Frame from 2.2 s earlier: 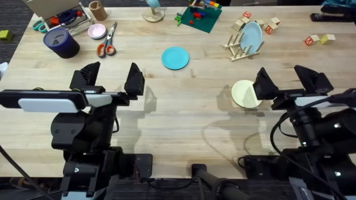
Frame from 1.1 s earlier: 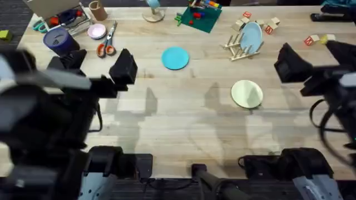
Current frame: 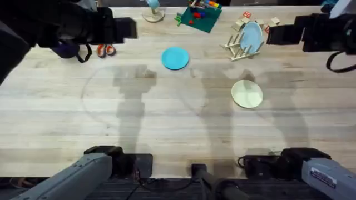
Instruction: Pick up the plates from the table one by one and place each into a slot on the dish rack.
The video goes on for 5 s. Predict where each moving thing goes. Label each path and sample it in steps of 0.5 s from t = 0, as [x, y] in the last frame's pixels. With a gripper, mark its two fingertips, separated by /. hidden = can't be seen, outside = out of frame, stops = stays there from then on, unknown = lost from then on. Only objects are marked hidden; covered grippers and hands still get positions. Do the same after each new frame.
robot's left gripper: [100, 34]/[126, 33] [143, 21]/[143, 21] [165, 28]/[165, 28] [162, 36]/[162, 36] [163, 44]/[163, 44] [165, 51]/[165, 51] [166, 55]/[166, 55] stops
robot's right gripper: [273, 37]/[307, 37] [273, 38]/[307, 37] [273, 37]/[307, 37] [273, 38]/[307, 37] [273, 38]/[307, 37] [273, 38]/[307, 37] [273, 38]/[307, 37] [273, 38]/[307, 37] [272, 37]/[306, 37] [246, 25]/[274, 26] [212, 29]/[235, 30]

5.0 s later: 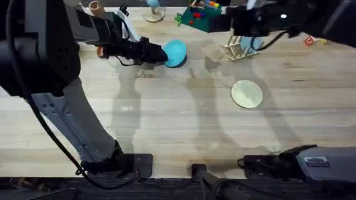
turquoise plate: [174, 53] [174, 53] [174, 53] [174, 53] [182, 48] [192, 41] [223, 37] [248, 38] [266, 19] [270, 10] [262, 17]
robot's left gripper: [166, 57]/[166, 57] [166, 57]/[166, 57] [166, 57]/[166, 57] [166, 57]/[166, 57] [166, 57]/[166, 57] [153, 47]/[153, 47] [153, 42]/[153, 42] [155, 46]/[160, 47] [141, 40]/[173, 52] stops
robot's right gripper: [212, 29]/[235, 30] [187, 33]/[207, 35] [176, 40]/[193, 43] [178, 46]/[181, 47] [180, 46]/[180, 46] [190, 37]/[190, 37] [229, 24]/[229, 24] [262, 27]/[262, 27] [276, 7]/[276, 7] outside outside

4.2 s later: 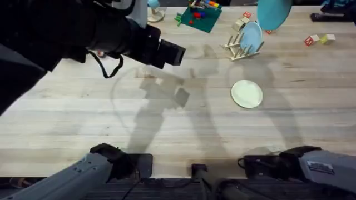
turquoise plate: [274, 6] [267, 13] [259, 19] [252, 25] [249, 30] [247, 36] [246, 38] stops
robot's right gripper: outside outside [271, 5]/[271, 5] [257, 13]/[257, 13] [253, 20]/[253, 20] [250, 27]/[250, 27] [245, 29]/[254, 24] [247, 19]/[259, 13] [268, 17]/[308, 0] [274, 43]/[314, 33] [268, 66]/[305, 60]

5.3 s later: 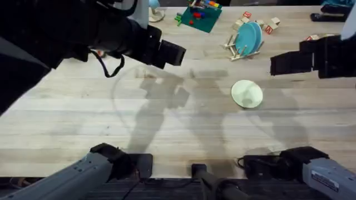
robot's left gripper: [142, 41]/[173, 52] [158, 47]/[160, 48] [185, 48]/[185, 48] [212, 60]/[212, 60] [239, 74]/[240, 74] [247, 80]/[247, 80] [245, 90]/[245, 90] [244, 92]/[244, 92] stops
robot's right gripper: [276, 69]/[315, 67] [277, 70]/[315, 68] [277, 72]/[316, 70] [277, 73]/[316, 71] [277, 73]/[316, 70] [277, 73]/[316, 70] [277, 73]/[316, 70] [277, 73]/[316, 70] [277, 74]/[316, 71] [277, 74]/[316, 71] [292, 62]/[327, 67]

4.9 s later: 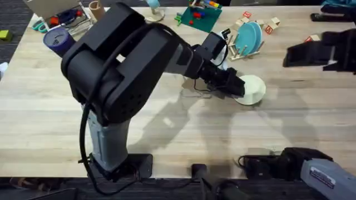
cream plate: [249, 90] [249, 90] [249, 90] [249, 90] [248, 89] [248, 89] [252, 82] [267, 61] [281, 39] [290, 26] [293, 11]
robot's left gripper: [242, 94]/[242, 94] [242, 93]/[242, 93] [242, 93]/[242, 93] [242, 93]/[242, 93] [242, 93]/[242, 93] [242, 94]/[242, 93] [239, 91]/[239, 91] [212, 76]/[212, 76] [194, 58]/[194, 58] [179, 41]/[196, 51] [170, 37]/[203, 55]
robot's right gripper: [288, 64]/[325, 67] [283, 67]/[308, 74] [265, 75]/[283, 84] [255, 79]/[269, 88] [250, 81]/[260, 87] [258, 86]/[258, 86] [260, 84]/[260, 84] [284, 56]/[284, 56] [294, 30]/[294, 30] [305, 19]/[305, 19] [311, 3]/[311, 3]

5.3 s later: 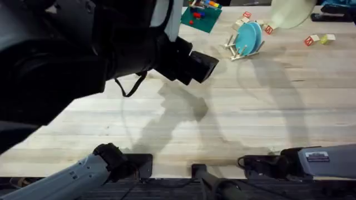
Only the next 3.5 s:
cream plate: [294, 1] [284, 3] [268, 6] [254, 14] [248, 23] [242, 35] [241, 39] [244, 41]
robot's right gripper: outside outside outside [264, 5]/[264, 5] [255, 17]/[255, 17] [248, 28]/[248, 28] [245, 31]/[248, 30] [241, 33]/[257, 28]

